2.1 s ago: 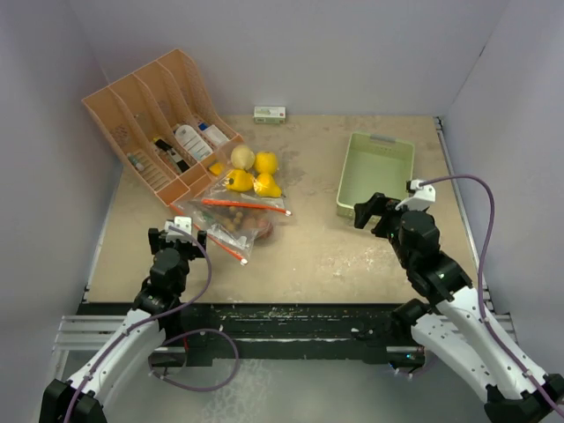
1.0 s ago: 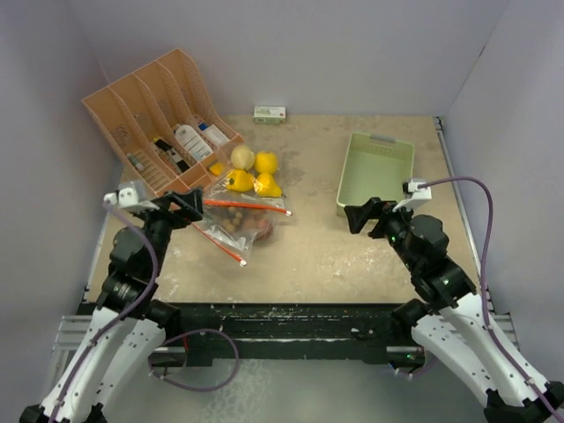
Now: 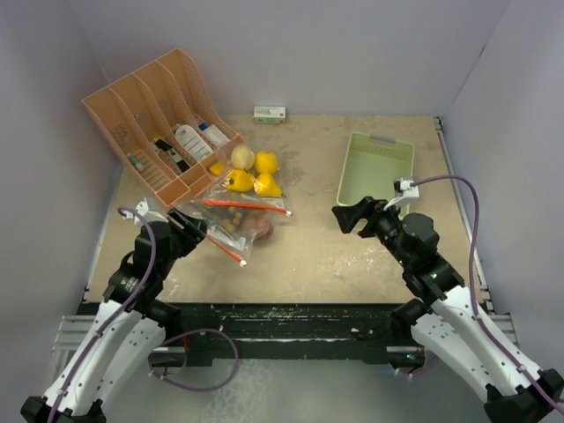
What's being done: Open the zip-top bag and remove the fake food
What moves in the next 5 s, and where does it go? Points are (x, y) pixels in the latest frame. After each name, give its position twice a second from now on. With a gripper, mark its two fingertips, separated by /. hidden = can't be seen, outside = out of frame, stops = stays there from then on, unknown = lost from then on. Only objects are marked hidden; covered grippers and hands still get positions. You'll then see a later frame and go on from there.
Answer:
clear zip-top bag with brown and red fake food: (231, 226) (238, 224) (242, 225) (240, 229) (249, 228) (256, 223) (256, 225) (254, 226) (251, 227) stops
bunch of small tan fake fruit with green leaves: (230, 219) (236, 218) (238, 220) (234, 230) (243, 235) (251, 232) (251, 235) (245, 233) (238, 231) stops
robot's left gripper: (194, 232)/(207, 221) (218, 224)/(218, 224) (223, 215)/(223, 215) (218, 216)/(224, 212) (205, 215)/(224, 208) (217, 207)/(238, 203) (243, 211)/(245, 210) (242, 199)/(242, 199) (248, 197)/(248, 197) (253, 200)/(253, 200) (255, 202)/(255, 202)
robot's right gripper: (334, 207)/(357, 206) (329, 212)/(350, 210) (267, 232)/(286, 228) (244, 227)/(244, 227) (253, 213)/(253, 213) (265, 202)/(265, 202) (264, 205)/(264, 205) (278, 207)/(296, 200) (268, 241)/(288, 214) (267, 233)/(282, 213) (267, 218)/(267, 218)

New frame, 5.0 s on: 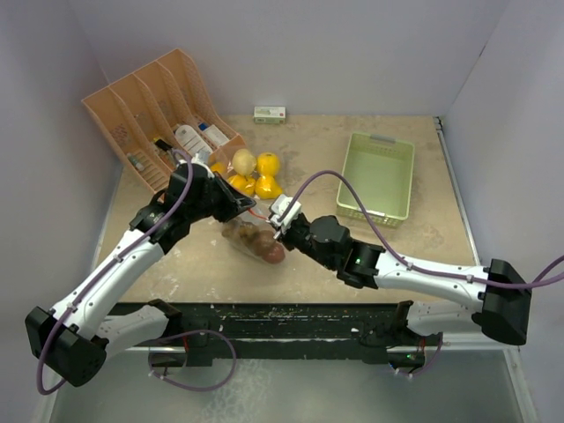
clear zip-top bag with brown and red fake food: (252, 230) (265, 236) (265, 242) (265, 242) (266, 242) (266, 243) (266, 250) (267, 250) (268, 250) (279, 252) (290, 256)
bunch of small tan fake fruit with green leaves: (240, 233) (259, 246) (263, 254) (263, 256) (263, 256) (262, 256) (260, 265) (261, 265) (263, 265) (272, 264) (284, 263)
robot's left gripper: (255, 202)/(255, 202) (231, 207)/(251, 193) (250, 185)/(268, 197) (275, 191)/(283, 210) (282, 203)/(286, 227) (296, 219)/(297, 232) (296, 215)/(297, 235) (295, 220)/(295, 227) (294, 224)/(294, 224) (288, 220)/(288, 220) (285, 222)/(285, 222)
robot's right gripper: (267, 218)/(267, 218) (272, 222)/(272, 222) (280, 223)/(280, 223) (276, 234)/(276, 234) (275, 234)/(275, 234) (274, 235)/(274, 235) (276, 234)/(276, 234) (277, 234)/(277, 234) (278, 232)/(278, 232) (283, 227)/(283, 227) (287, 230)/(287, 230)

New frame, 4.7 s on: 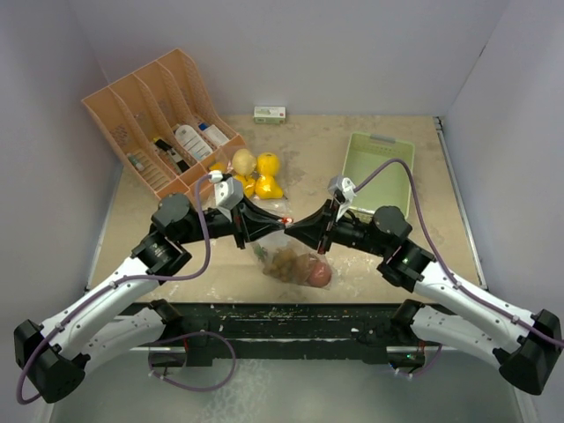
clear zip-top bag with brown and red fake food: (286, 252) (293, 259) (298, 260) (303, 258) (307, 255) (307, 255) (307, 254) (307, 255) (301, 253) (297, 252) (298, 236)
bunch of small tan fake fruit with green leaves: (279, 262) (288, 264) (290, 269) (295, 266) (299, 264) (298, 265) (298, 265) (298, 264) (292, 265) (291, 267) (297, 254)
robot's left gripper: (284, 222)/(284, 222) (286, 222)/(286, 222) (291, 221)/(291, 221) (294, 222)/(294, 224) (290, 215)/(293, 228) (290, 220)/(290, 224) (287, 219)/(290, 231) (289, 218)/(292, 231) (290, 222)/(291, 223) (285, 231)/(285, 232) (276, 236)/(276, 237)
robot's right gripper: (286, 227)/(286, 227) (289, 230)/(289, 230) (282, 230)/(284, 225) (297, 229)/(297, 229) (298, 224)/(298, 224) (300, 224)/(300, 224) (302, 223)/(302, 223) (298, 223)/(298, 223) (297, 222)/(297, 222) (302, 223)/(302, 223) (298, 198)/(298, 198)

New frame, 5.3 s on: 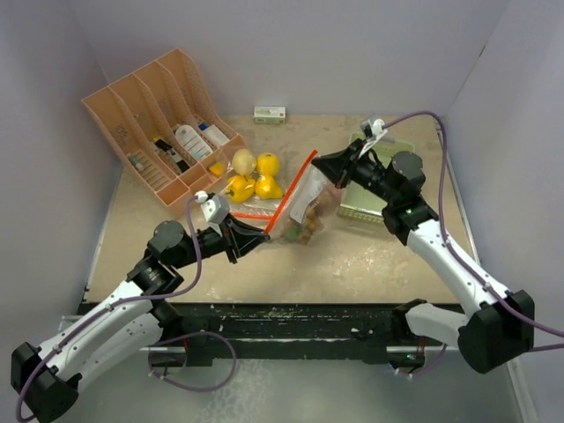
clear zip-top bag with brown and red fake food: (304, 204) (294, 206) (298, 216) (307, 219) (315, 215) (316, 217) (319, 218) (318, 221) (320, 227) (320, 230) (324, 236)
bunch of small tan fake fruit with green leaves: (302, 226) (294, 233) (294, 238) (298, 238) (300, 235) (299, 234) (301, 234) (298, 234) (296, 234) (296, 234) (300, 237)
robot's left gripper: (269, 235)/(269, 236) (264, 239)/(264, 240) (263, 245)/(263, 246) (275, 236)/(276, 237) (299, 223)/(299, 224) (300, 225)/(302, 228) (298, 221)/(310, 232) (290, 202)/(307, 210) (302, 186)/(318, 195) (318, 203)/(321, 206) (323, 208)/(324, 209)
robot's right gripper: (314, 158)/(314, 158) (310, 151)/(310, 151) (291, 135)/(292, 134) (331, 150)/(347, 148) (327, 190)/(340, 194) (331, 200)/(333, 201) (331, 203)/(331, 203) (341, 208)/(341, 208) (342, 224)/(342, 224) (344, 219)/(360, 224) (353, 238)/(354, 238)

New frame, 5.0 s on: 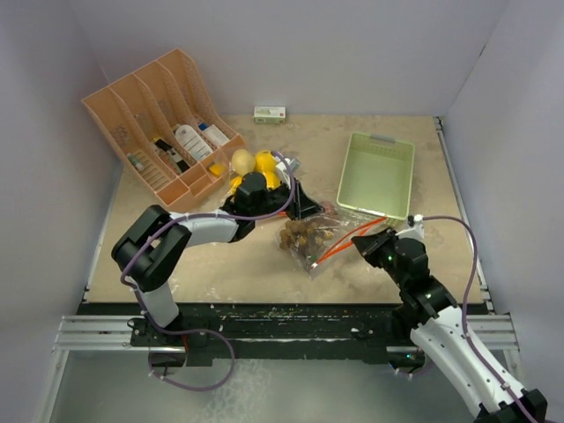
clear zip-top bag with brown and red fake food: (324, 236) (324, 236) (323, 235) (323, 235) (322, 233) (314, 228) (296, 216) (255, 196) (261, 209) (271, 223) (270, 224)
bunch of small tan fake fruit with green leaves: (300, 237) (300, 238) (300, 241) (299, 240) (298, 239) (294, 235) (285, 227) (254, 216) (253, 224) (257, 231) (256, 233)
robot's left gripper: (323, 208)/(324, 209) (330, 213)/(338, 221) (338, 231)/(347, 243) (337, 229)/(346, 238) (331, 221)/(346, 234) (340, 228)/(340, 228) (297, 180)/(297, 180) (246, 169)/(246, 169) (263, 189)/(263, 189) (283, 198)/(283, 198) (285, 196)/(285, 196)
robot's right gripper: (353, 238)/(354, 239) (351, 238)/(351, 238) (350, 232)/(350, 232) (351, 232)/(351, 232) (353, 232)/(353, 232) (351, 234)/(351, 234) (313, 197)/(313, 197) (242, 175)/(242, 175) (272, 214)/(272, 214) (310, 225)/(310, 225) (313, 203)/(313, 203)

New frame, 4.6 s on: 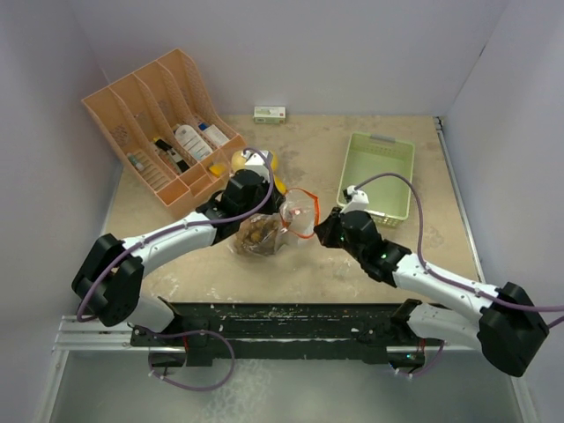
clear zip-top bag with brown and red fake food: (273, 226) (269, 224) (267, 223) (264, 223) (263, 221) (262, 219) (261, 219) (260, 219) (268, 215) (277, 210) (284, 208)
bunch of small tan fake fruit with green leaves: (257, 233) (256, 233) (254, 233) (253, 232) (251, 231) (249, 229) (248, 228) (247, 227) (265, 218) (286, 208) (292, 202)
robot's left gripper: (284, 197)/(284, 197) (285, 195)/(285, 195) (285, 189)/(285, 189) (285, 189)/(285, 189) (284, 189)/(284, 189) (282, 188)/(282, 188) (282, 184)/(282, 184) (282, 187)/(282, 187) (281, 185)/(281, 185) (281, 187)/(281, 187) (278, 189)/(278, 189)
robot's right gripper: (315, 227)/(316, 227) (304, 196)/(304, 196) (282, 218)/(285, 218) (263, 225)/(278, 226) (264, 228)/(264, 228) (273, 220)/(279, 219) (258, 220)/(275, 218) (268, 218)/(268, 218) (274, 201)/(276, 201) (293, 200)/(295, 200) (308, 198)/(310, 198)

